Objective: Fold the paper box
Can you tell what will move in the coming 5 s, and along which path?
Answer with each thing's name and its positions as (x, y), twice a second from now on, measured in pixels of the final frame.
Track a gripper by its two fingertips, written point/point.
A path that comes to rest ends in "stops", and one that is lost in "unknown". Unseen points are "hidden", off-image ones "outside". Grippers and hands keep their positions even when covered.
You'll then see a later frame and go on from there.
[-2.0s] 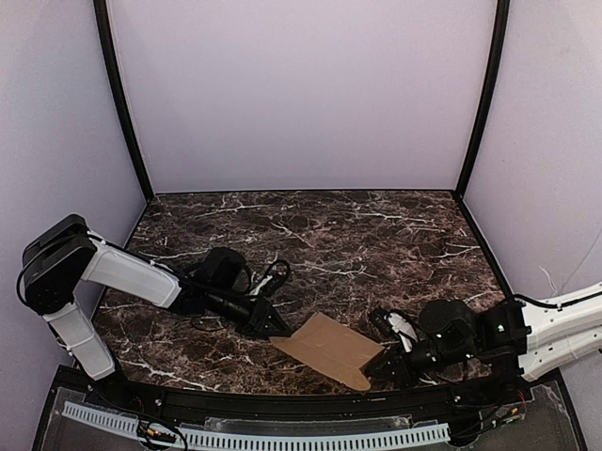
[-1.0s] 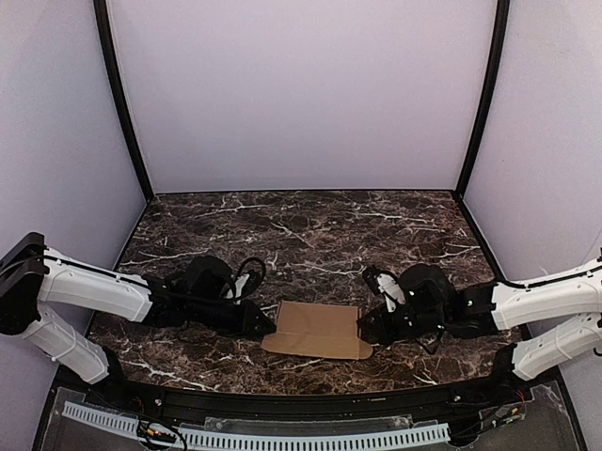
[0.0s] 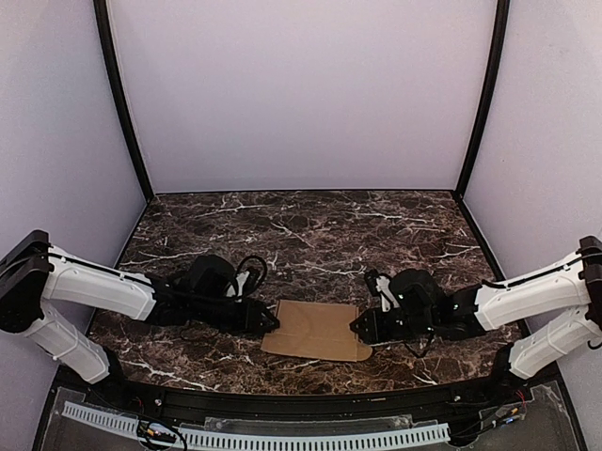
brown cardboard box: (316, 333) (321, 339) (324, 342) (325, 343) (325, 343) (325, 342) (325, 340) (314, 326) (307, 320) (294, 323) (280, 325)
robot's left gripper: (265, 326)/(279, 324) (265, 325)/(280, 321) (269, 339)/(281, 330) (271, 345)/(284, 333) (274, 347)/(287, 331) (278, 342)/(287, 328) (281, 340)/(287, 331) (275, 327)/(279, 317) (265, 316)/(264, 304) (248, 311)/(242, 299) (242, 310)/(234, 299)
robot's right gripper: (352, 326)/(359, 324) (357, 324)/(359, 324) (357, 324)/(359, 323) (357, 323)/(358, 323) (356, 324)/(357, 324) (355, 325)/(356, 325) (356, 324)/(360, 324) (355, 313)/(371, 303) (352, 325)/(362, 276) (350, 353)/(351, 296) (340, 342)/(341, 308)

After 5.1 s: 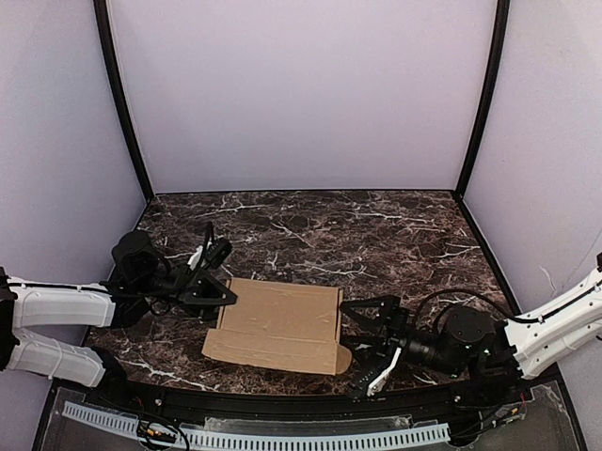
brown cardboard box: (278, 325) (276, 330) (276, 332) (276, 329) (282, 323) (289, 322) (296, 326) (297, 334) stops
robot's left gripper: (242, 311)/(234, 300) (241, 315)/(233, 304) (241, 315)/(233, 304) (243, 316)/(231, 303) (237, 298)/(229, 288) (202, 268)/(210, 275) (200, 275)/(208, 288) (223, 300)/(234, 312) (236, 307)/(244, 317) (239, 310)/(244, 315) (239, 313)/(241, 315)
robot's right gripper: (339, 340)/(341, 307) (332, 331)/(334, 308) (326, 337)/(327, 320) (326, 335)/(328, 320) (331, 336)/(333, 319) (340, 333)/(342, 304) (342, 346)/(343, 322) (342, 354)/(341, 333) stops

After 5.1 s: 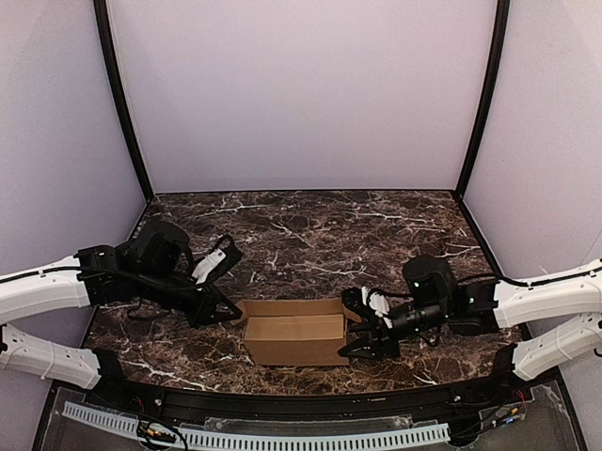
robot's left gripper: (239, 314)/(240, 315) (245, 308)/(246, 308) (247, 308)/(248, 309) (248, 308)/(249, 308) (250, 308)/(251, 308) (250, 309)/(251, 309) (243, 313)/(244, 313) (241, 316)/(242, 316) (240, 319)/(241, 319) stops
robot's right gripper: (340, 352)/(340, 331) (338, 347)/(340, 326) (331, 346)/(338, 326) (329, 346)/(337, 327) (328, 347)/(336, 329) (328, 348)/(336, 329) (325, 349)/(334, 330) stops

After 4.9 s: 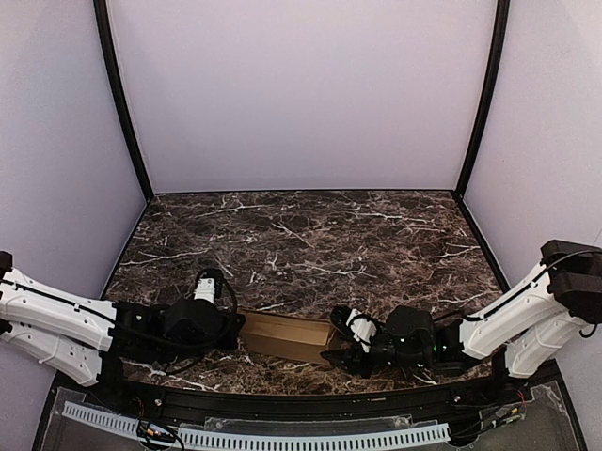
brown cardboard box: (285, 336) (291, 337) (297, 338) (303, 337) stops
robot's left gripper: (242, 324)/(243, 324) (245, 325)/(247, 325) (251, 325)/(253, 325) (258, 324)/(259, 324) stops
robot's right gripper: (322, 352)/(332, 334) (322, 343)/(341, 314) (338, 331)/(362, 298) (351, 338)/(362, 326) (352, 325)/(352, 324) (347, 321)/(347, 321) (346, 320)/(347, 320) (347, 321)/(348, 321) (348, 322)/(348, 322) (348, 325)/(348, 325) (345, 329)/(345, 329)

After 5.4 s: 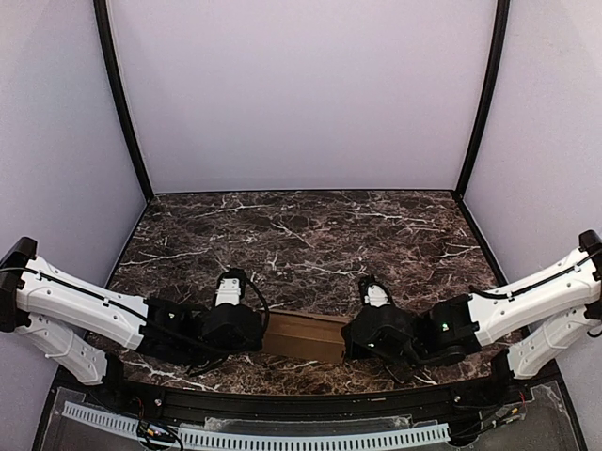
brown cardboard box: (304, 336) (310, 334) (317, 333) (318, 333) (318, 337) (316, 354) (318, 355) (325, 356) (331, 356) stops
robot's left gripper: (259, 322)/(260, 322) (265, 321)/(266, 321) (268, 321)/(270, 321) (271, 320)/(273, 320) (271, 324)/(281, 325) (256, 345)/(272, 350) (256, 347)/(273, 353) (264, 345)/(280, 352) (269, 344)/(285, 351) (273, 339)/(289, 345) (276, 337)/(292, 344)
robot's right gripper: (342, 333)/(346, 333) (354, 340)/(367, 338) (366, 300)/(366, 300) (329, 296)/(330, 296) (323, 311)/(323, 311) (323, 316)/(323, 316) (325, 314)/(325, 314) (321, 300)/(321, 300) (324, 334)/(324, 333) (325, 347)/(326, 347) (323, 345)/(323, 345)

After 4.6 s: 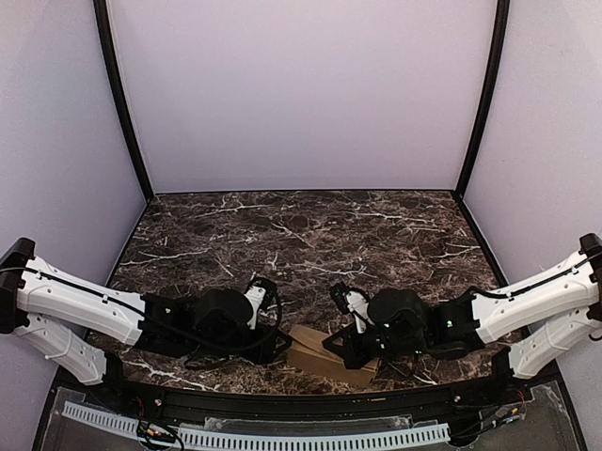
brown cardboard box: (332, 356) (330, 355) (330, 355) (330, 355) (330, 356) (331, 356) (329, 356) (327, 355) (319, 351) (314, 351) (318, 348)
robot's left gripper: (275, 338)/(291, 344) (273, 342)/(289, 350) (288, 323)/(288, 324) (295, 342)/(296, 342) (298, 345)/(299, 345) (298, 345)/(298, 345) (298, 345)/(299, 345) (298, 344)/(298, 344) (282, 334)/(284, 335) (286, 312)/(287, 312) (302, 320)/(303, 321)
robot's right gripper: (324, 346)/(324, 346) (322, 345)/(322, 345) (322, 345)/(322, 345) (322, 345)/(322, 345) (326, 344)/(326, 344) (374, 339)/(374, 339) (376, 352)/(376, 351) (372, 352)/(372, 352) (360, 343)/(360, 342) (338, 386)/(338, 386) (346, 364)/(346, 364)

